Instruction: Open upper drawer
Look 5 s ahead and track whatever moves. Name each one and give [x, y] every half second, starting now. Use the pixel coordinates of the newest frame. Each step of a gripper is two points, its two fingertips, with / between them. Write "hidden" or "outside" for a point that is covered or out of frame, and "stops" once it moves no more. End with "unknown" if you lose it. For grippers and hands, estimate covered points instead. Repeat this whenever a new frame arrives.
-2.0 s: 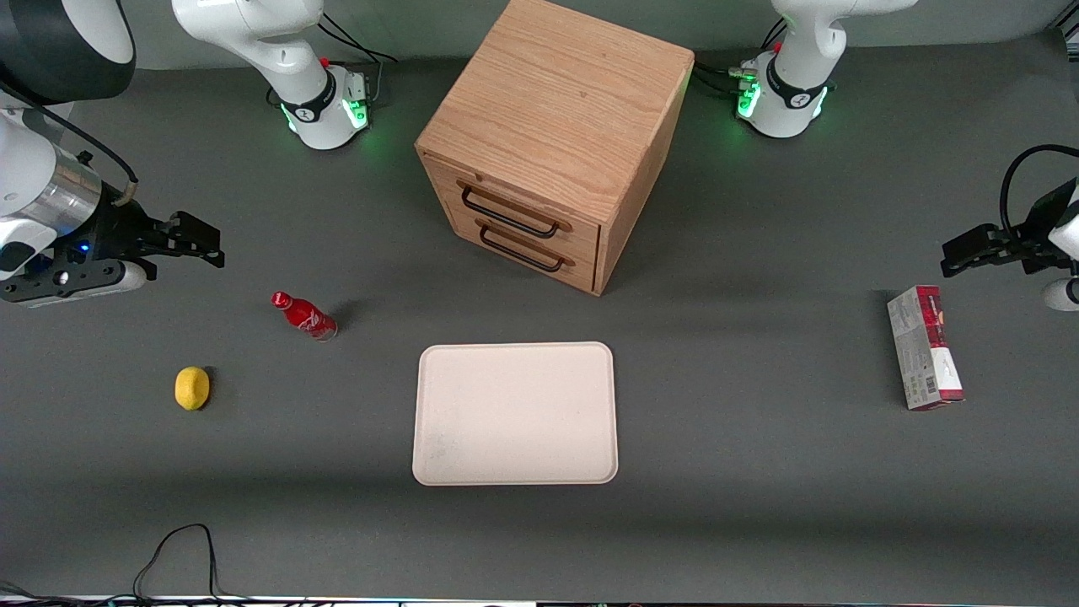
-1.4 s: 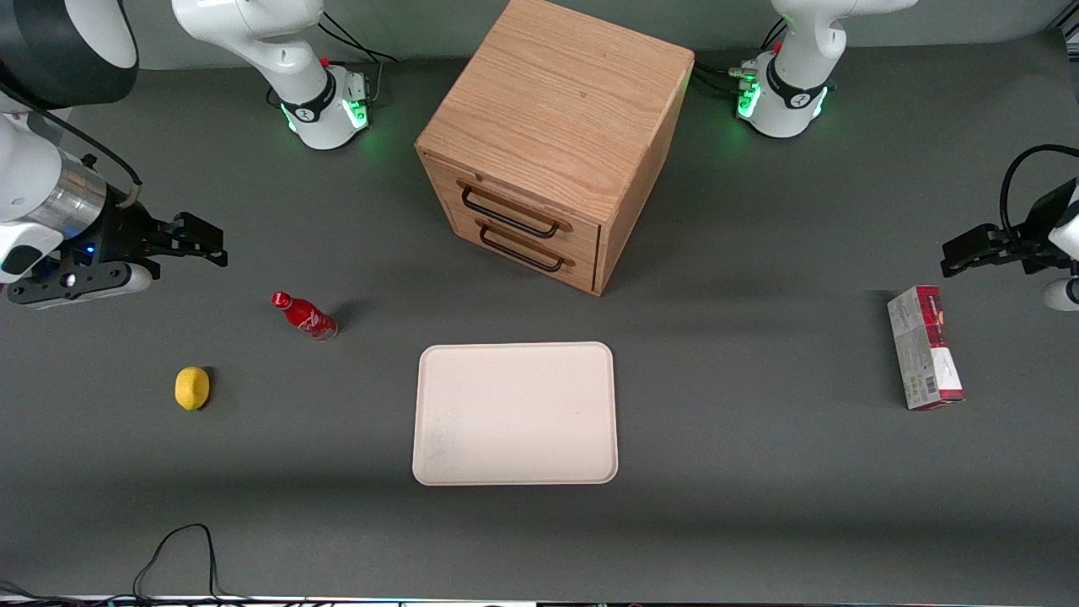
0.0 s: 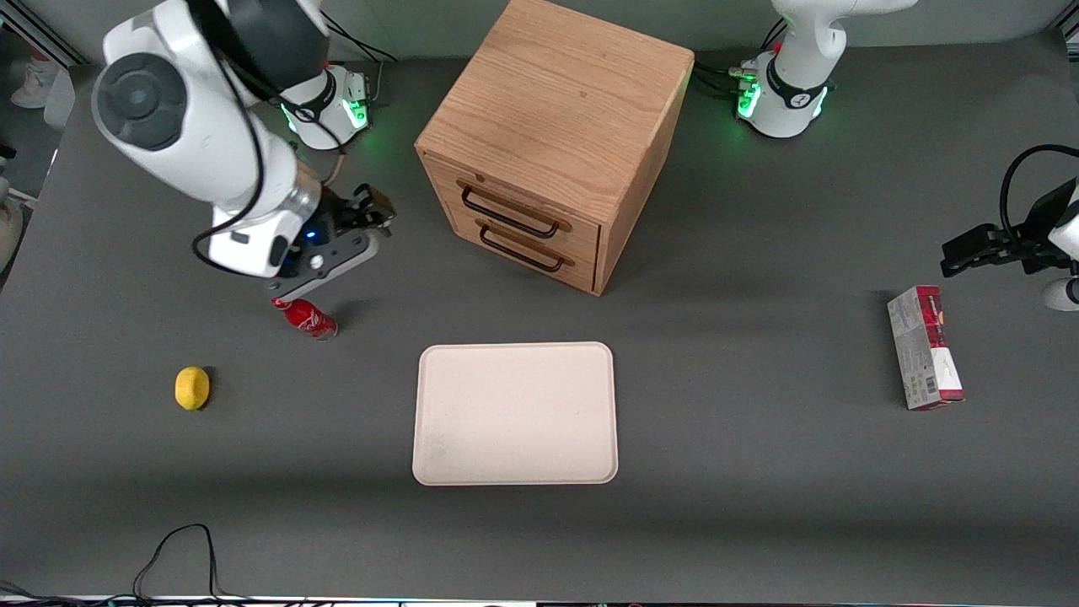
gripper: [329, 263]/[384, 233] [385, 253]/[436, 218] [428, 252]/[475, 214] [464, 250]/[502, 208] [472, 253]/[507, 210] [475, 260]/[508, 218] [477, 261]/[509, 218] [479, 265]/[508, 222] [481, 273]/[508, 229] [478, 277]/[504, 233] [467, 290]/[495, 245]

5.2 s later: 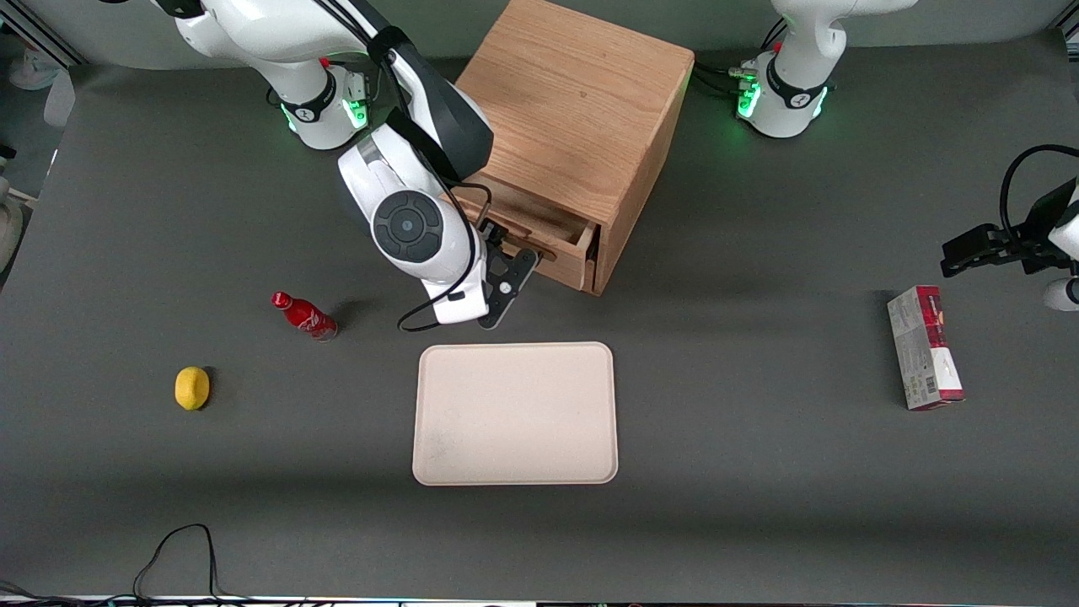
wooden upper drawer with black handle: [529, 172] [519, 191] [515, 199] [511, 208] [506, 216] [502, 225] [496, 235] [491, 243] [487, 251] [483, 262] [477, 272]
gripper: [467, 294]/[496, 250] [453, 311]/[483, 266] [443, 322]/[474, 278] [438, 332]/[469, 288] [432, 341]/[465, 297] [431, 348]/[464, 304] [418, 364]/[454, 322] [413, 372]/[449, 331] [404, 382]/[442, 341] [397, 392]/[436, 352] [387, 400]/[427, 360]

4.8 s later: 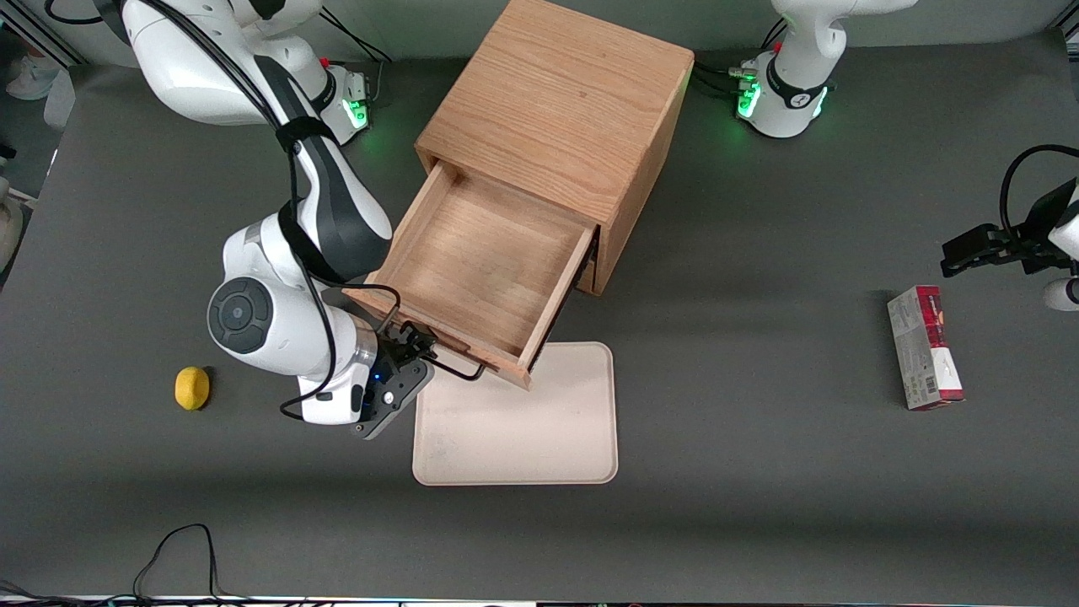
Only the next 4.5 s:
gripper: [392, 396]/[432, 356] [382, 403]/[422, 363] [379, 401]/[419, 362] [349, 396]/[392, 355] [302, 380]/[346, 335] [220, 317]/[269, 280] [189, 274]/[245, 253] [171, 265]/[229, 249] [170, 256]/[230, 243] [158, 253]/[219, 240]

